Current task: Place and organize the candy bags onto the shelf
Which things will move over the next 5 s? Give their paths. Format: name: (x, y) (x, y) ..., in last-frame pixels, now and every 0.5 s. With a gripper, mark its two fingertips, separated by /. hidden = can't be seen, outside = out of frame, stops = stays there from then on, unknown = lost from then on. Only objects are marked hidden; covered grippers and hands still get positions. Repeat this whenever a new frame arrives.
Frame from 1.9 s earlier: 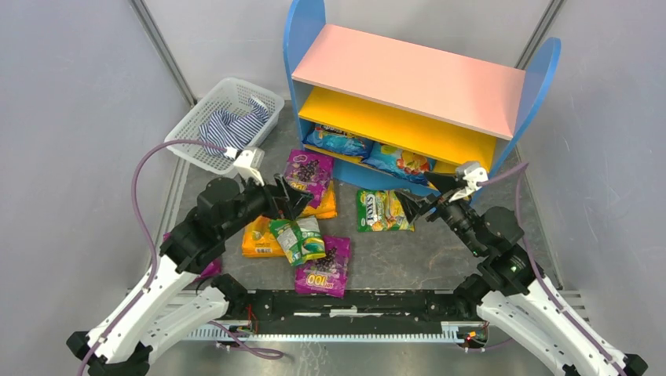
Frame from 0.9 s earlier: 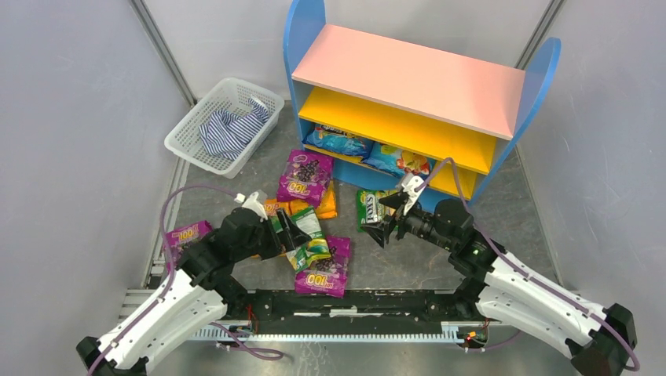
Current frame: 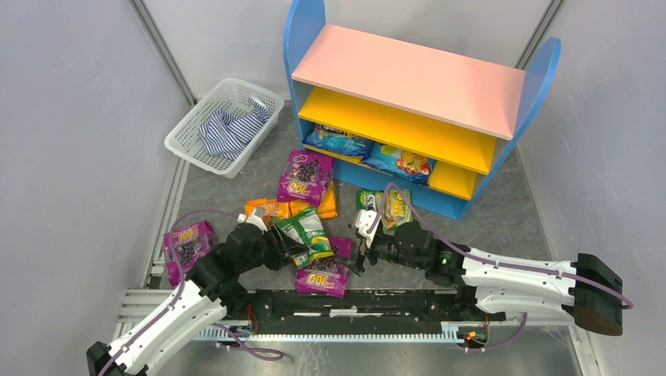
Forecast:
green candy bag: (303, 238) (307, 234) (307, 221) (306, 221) (308, 222) (320, 186) (345, 103) (341, 75) hidden (333, 60) (337, 58)
robot's left gripper: (301, 254)/(308, 248) (303, 240)/(304, 239) (304, 227)/(305, 227) (306, 226)/(306, 225) (303, 225)/(306, 222) (259, 205)/(278, 195) (239, 209)/(265, 201) (238, 213)/(265, 206) stops
robot's right gripper: (335, 259)/(346, 228) (324, 265)/(328, 232) (311, 249)/(317, 219) (304, 236)/(307, 218) (304, 225)/(304, 224) (327, 210)/(327, 210) (355, 92)/(355, 92) (335, 58)/(335, 58) (308, 70)/(333, 38) (318, 51)/(330, 41) (324, 54)/(325, 52)

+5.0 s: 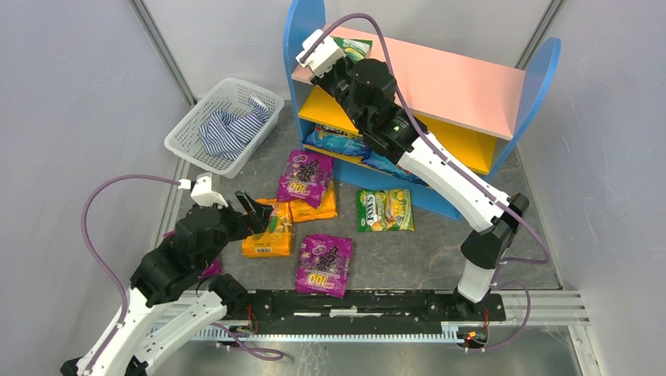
robot's right gripper: (322, 55)/(325, 52) (285, 80)/(312, 50) (324, 72)/(352, 51) (344, 80)/(361, 69) (334, 74)/(352, 61) (324, 69)/(340, 56) (365, 113)/(393, 89) (328, 259)/(338, 227) (328, 302)/(331, 269) (328, 285)/(330, 266) (331, 271)/(332, 269)

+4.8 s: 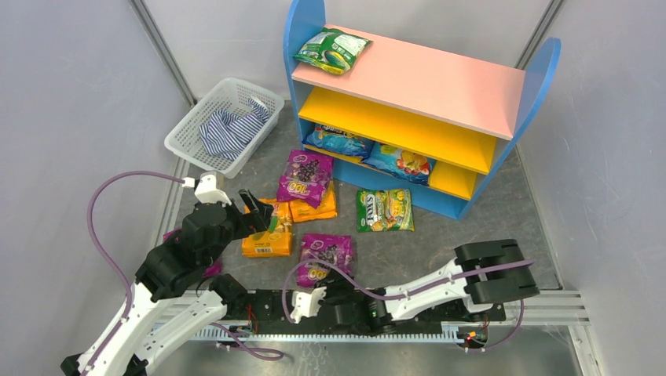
purple candy bag: (325, 262) (334, 258) (333, 214) (327, 146) (329, 116) (329, 103) stops
robot's right gripper: (329, 276)/(330, 269) (335, 266)/(335, 266) (346, 222)/(346, 222) (333, 146)/(333, 145) (336, 119)/(336, 119) (335, 98)/(335, 98) (331, 96)/(332, 96) (326, 104)/(334, 94) (328, 112)/(334, 104) (328, 101)/(331, 96) (323, 152)/(343, 126)

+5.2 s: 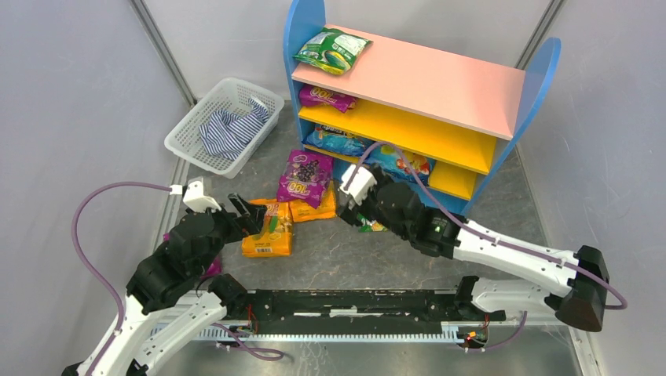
green and yellow Fox's candy bag: (385, 210) (385, 210) (385, 210) (385, 211) (387, 216) (352, 224) (352, 226) (352, 228) (352, 230) hidden hidden
robot's left gripper: (237, 213)/(264, 206) (239, 213)/(267, 206) (238, 213)/(266, 206) (237, 213)/(264, 206) (240, 213)/(267, 206) (305, 219)/(323, 214) (329, 240)/(343, 232) (335, 234)/(336, 232) (337, 232)/(337, 232) (335, 230)/(335, 230) (308, 223)/(326, 214)
robot's right gripper: (343, 204)/(364, 177) (358, 229)/(383, 216) (354, 212)/(379, 205) (365, 212)/(374, 209) (366, 226)/(366, 226) (348, 240)/(348, 240) (348, 244)/(348, 244) (349, 244)/(349, 244) (343, 244)/(358, 225) (344, 237)/(352, 225) (355, 232)/(355, 232)

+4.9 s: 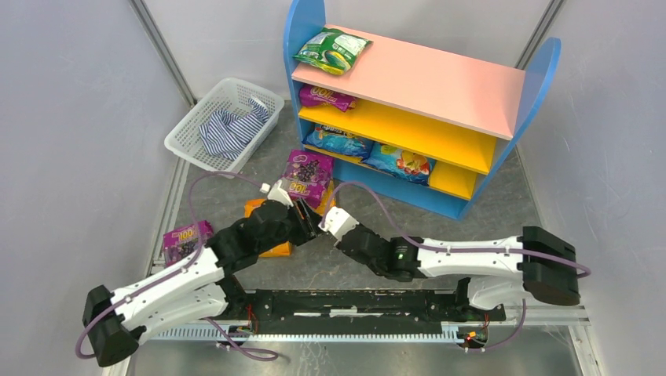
green and yellow Fox's candy bag: hidden (349, 172) (365, 99) (385, 64) (392, 56) (389, 61) stops
robot's left gripper: (324, 228)/(333, 223) (243, 204)/(260, 193) (243, 207)/(269, 200) (250, 210)/(280, 207) (253, 213)/(283, 211) (251, 213)/(280, 211) (251, 213)/(281, 211) (251, 213)/(280, 211) (252, 214)/(281, 212) (272, 208)/(302, 206) (273, 193)/(297, 182)
robot's right gripper: (350, 233)/(350, 233) (355, 210)/(355, 210) (378, 87)/(378, 87) (393, 42)/(393, 42) (398, 52)/(398, 52) (388, 59)/(388, 59) (375, 72)/(393, 47) (358, 117)/(384, 84) (341, 233)/(354, 202) (352, 245)/(365, 217) (361, 241)/(377, 214)

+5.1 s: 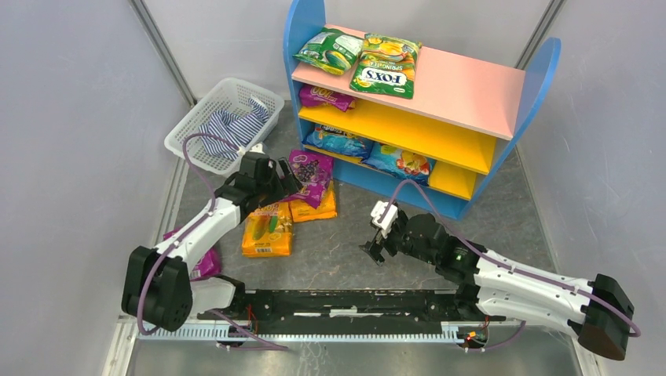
purple candy bag: (306, 178) (302, 190) (298, 204) (298, 211) (298, 215) (311, 222) (335, 196) (374, 134) (387, 122) stops
robot's left gripper: (278, 195)/(301, 185) (295, 188)/(296, 187) (295, 206)/(295, 206) (297, 218)/(297, 218) (298, 221)/(298, 221) (274, 214)/(291, 209) (247, 213)/(270, 207) (245, 216)/(270, 211) stops
robot's right gripper: (359, 247)/(374, 220) (354, 260)/(365, 231) (325, 243)/(336, 212) (300, 239)/(306, 208) (302, 235)/(306, 212) (312, 234)/(315, 220) (340, 212)/(345, 198) (377, 143)/(385, 130) (390, 128)/(395, 115) (377, 142)/(389, 112) (397, 143)/(408, 128)

